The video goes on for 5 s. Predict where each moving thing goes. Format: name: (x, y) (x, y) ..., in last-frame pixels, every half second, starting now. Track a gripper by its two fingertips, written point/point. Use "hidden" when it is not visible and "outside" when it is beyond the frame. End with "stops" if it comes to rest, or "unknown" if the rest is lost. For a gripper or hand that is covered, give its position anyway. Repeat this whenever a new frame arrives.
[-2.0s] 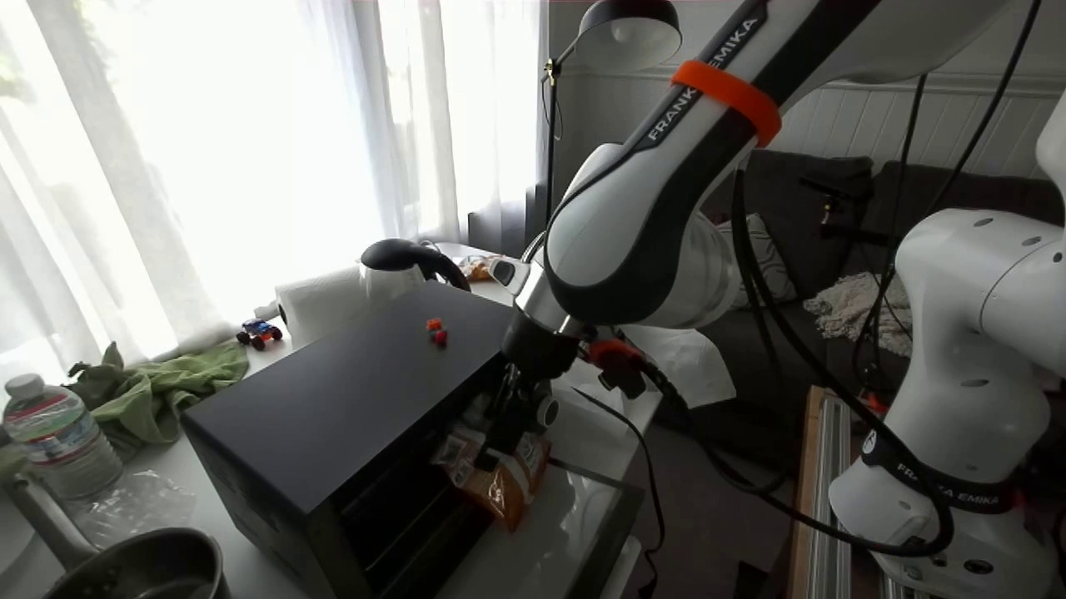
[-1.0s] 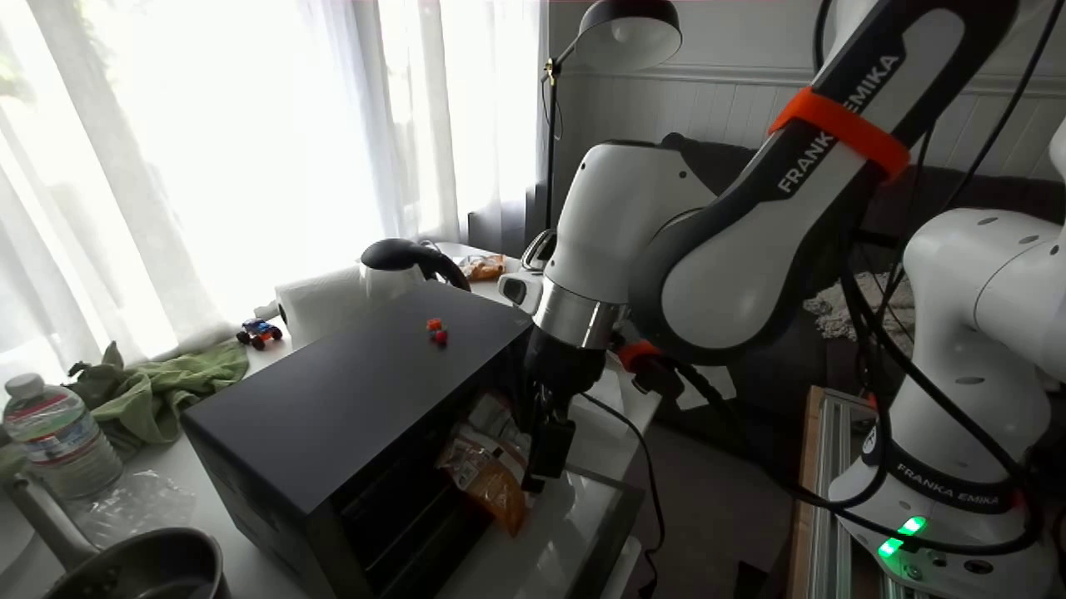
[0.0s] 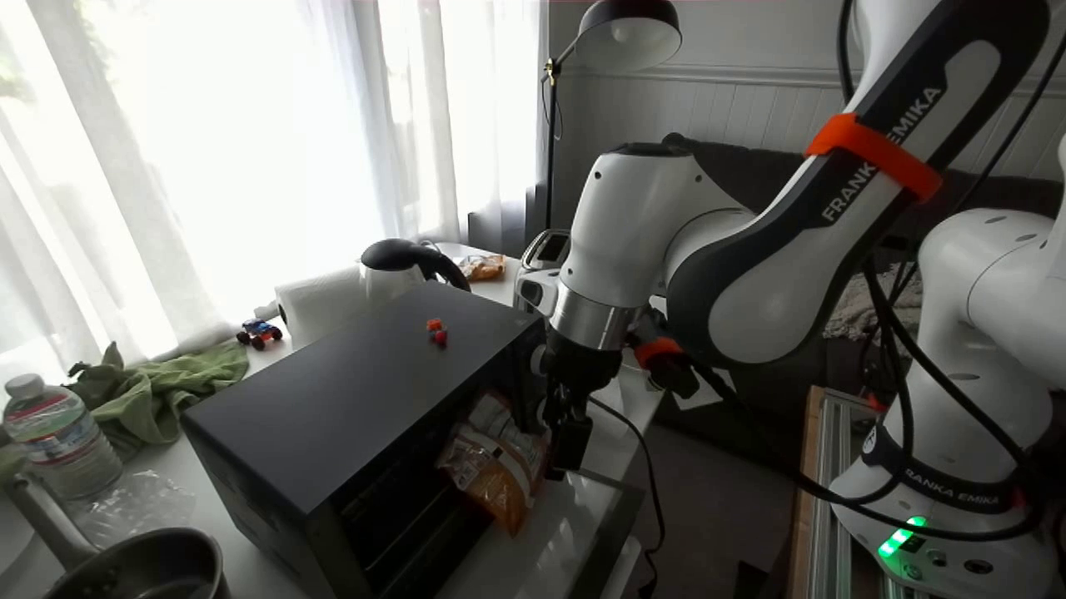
orange snack bag: (493, 463) (491, 463) (490, 464) (482, 467) (471, 466) (459, 471) (458, 472) (457, 474) (456, 476) (476, 483) (480, 483)
gripper: (548, 421)/(551, 475) (543, 429)/(545, 484) (542, 455)/(543, 494) (538, 474)/(538, 483) (519, 462)/(519, 463) (501, 451)/(501, 452) (480, 434)/(480, 434) (484, 424)/(483, 430) (490, 410)/(488, 446) (487, 419)/(486, 455) (496, 460)/(496, 477)

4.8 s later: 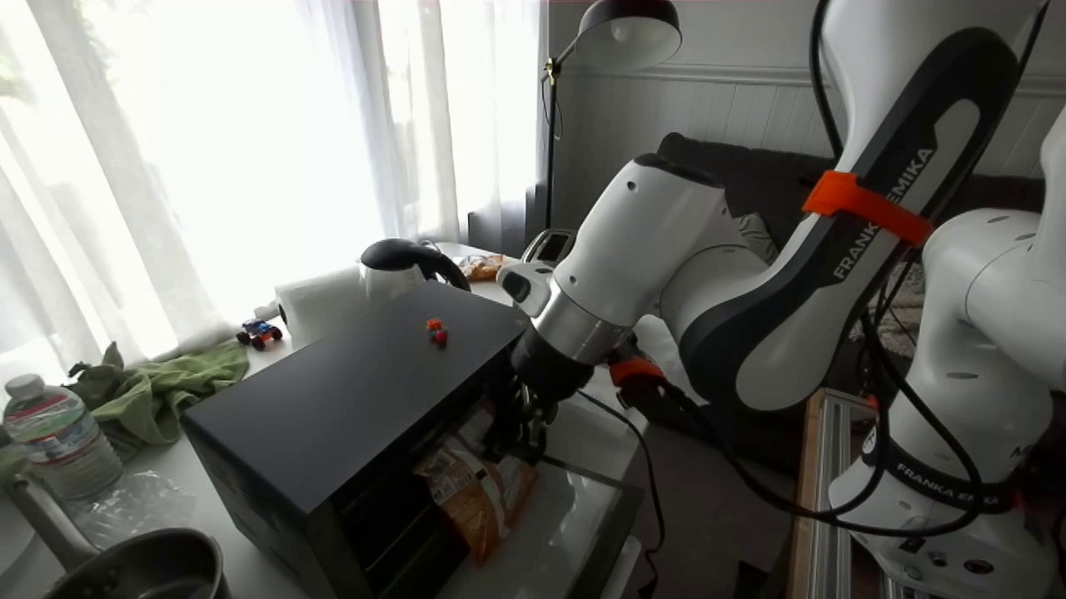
orange snack bag: (476, 483) (484, 484) (489, 480) (493, 482) (490, 478) (484, 459) (481, 444) (477, 441) (478, 441) stops
gripper: (489, 443)/(489, 460) (508, 462)/(509, 498) (519, 448)/(522, 508) (514, 466)/(515, 496) (508, 476)/(508, 477) (494, 450)/(493, 450) (481, 432)/(480, 433) (474, 426)/(474, 426) (472, 424)/(472, 425) (480, 423)/(480, 425) (484, 419)/(490, 455)

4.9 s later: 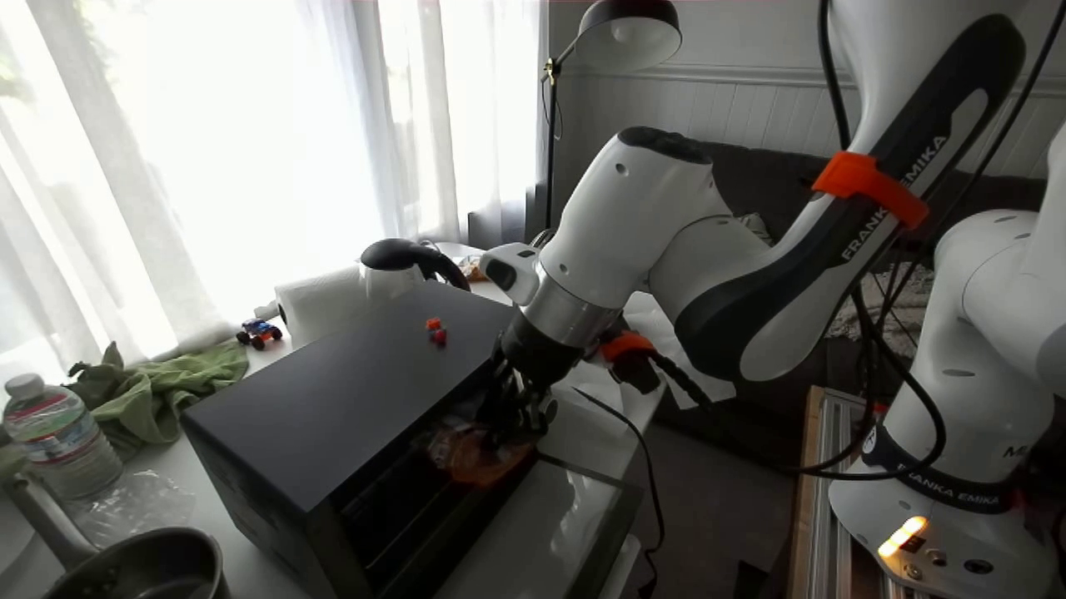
orange snack bag: (480, 449) (475, 452) (481, 438) (476, 441) (468, 449) (466, 451) (465, 453) (474, 466) (484, 479) stops
gripper: (483, 420)/(487, 447) (483, 421)/(487, 454) (479, 422)/(480, 423) (474, 417)/(474, 428) (479, 411)/(478, 457) (487, 405)/(489, 472) (489, 414)/(488, 482) (509, 414)/(495, 481) (551, 429)/(541, 495) (565, 432)/(562, 493) (543, 450)/(540, 510)

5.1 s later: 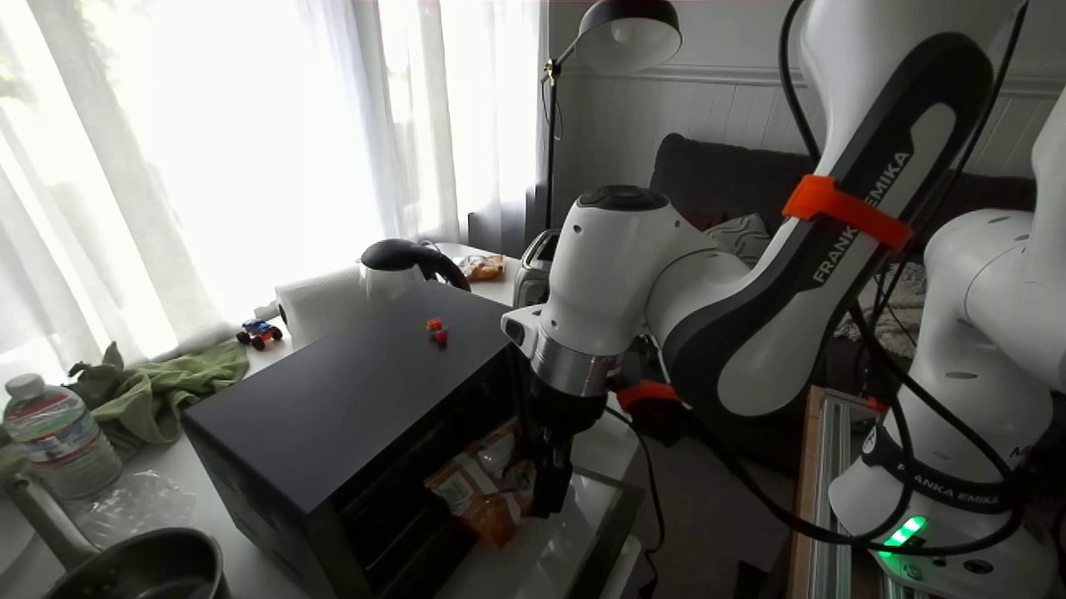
orange snack bag: (488, 484) (483, 489) (474, 481) (464, 472) (455, 463) (452, 449) (451, 444) (458, 440) (455, 436) (451, 435) (446, 446)
gripper: (541, 453)/(538, 511) (534, 478)/(533, 510) (529, 487)/(529, 488) (515, 466)/(515, 466) (499, 441)/(499, 441) (488, 418)/(488, 418) (485, 412)/(485, 413) (495, 415)/(495, 416) (490, 413)/(490, 414) (486, 410)/(485, 412) (489, 411)/(479, 441)

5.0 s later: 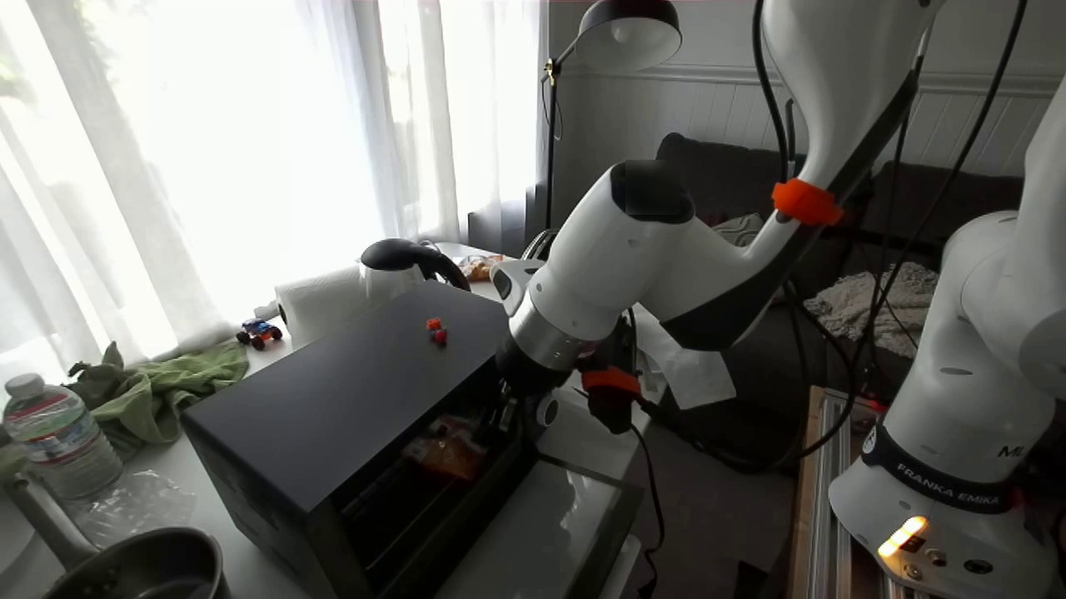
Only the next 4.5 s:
gripper: (489, 411)/(479, 441) (489, 421)/(478, 481) (494, 452)/(495, 517) (484, 437)/(483, 502) (521, 483)/(524, 556) (538, 484)/(538, 562) (574, 425)/(578, 501) (613, 334)/(622, 400) (624, 291)/(637, 353) (636, 268)/(653, 330)

